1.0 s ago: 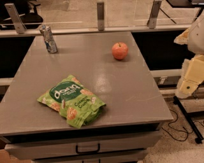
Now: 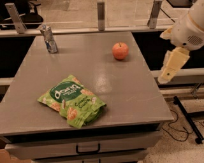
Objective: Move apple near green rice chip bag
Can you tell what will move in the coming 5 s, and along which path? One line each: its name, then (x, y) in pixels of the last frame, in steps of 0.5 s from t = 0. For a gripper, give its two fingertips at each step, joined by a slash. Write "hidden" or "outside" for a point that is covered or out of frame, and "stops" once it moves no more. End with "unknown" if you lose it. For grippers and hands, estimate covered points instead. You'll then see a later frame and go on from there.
red apple: (120, 51) (121, 51) (120, 51) (120, 51) (120, 51) (117, 49) (115, 47) (111, 52) (101, 62) (94, 73) (91, 78)
robot gripper with yellow fingers: (162, 82)/(161, 36) (142, 71)/(147, 34) (128, 64)/(137, 35) (118, 60)/(128, 38) (115, 57)/(119, 46) (113, 55)/(115, 46) (111, 53)/(113, 44) (107, 59)/(109, 48) (99, 71)/(100, 57) (93, 83)/(92, 67) (91, 88)/(89, 70)

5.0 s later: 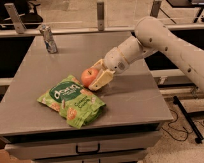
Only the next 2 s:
red apple: (91, 78) (91, 79) (95, 80) stops
robot gripper with yellow fingers: (91, 88)/(89, 70) (92, 90)/(89, 70) (101, 90)/(92, 66) (114, 75)/(106, 40) (124, 55)/(122, 13)

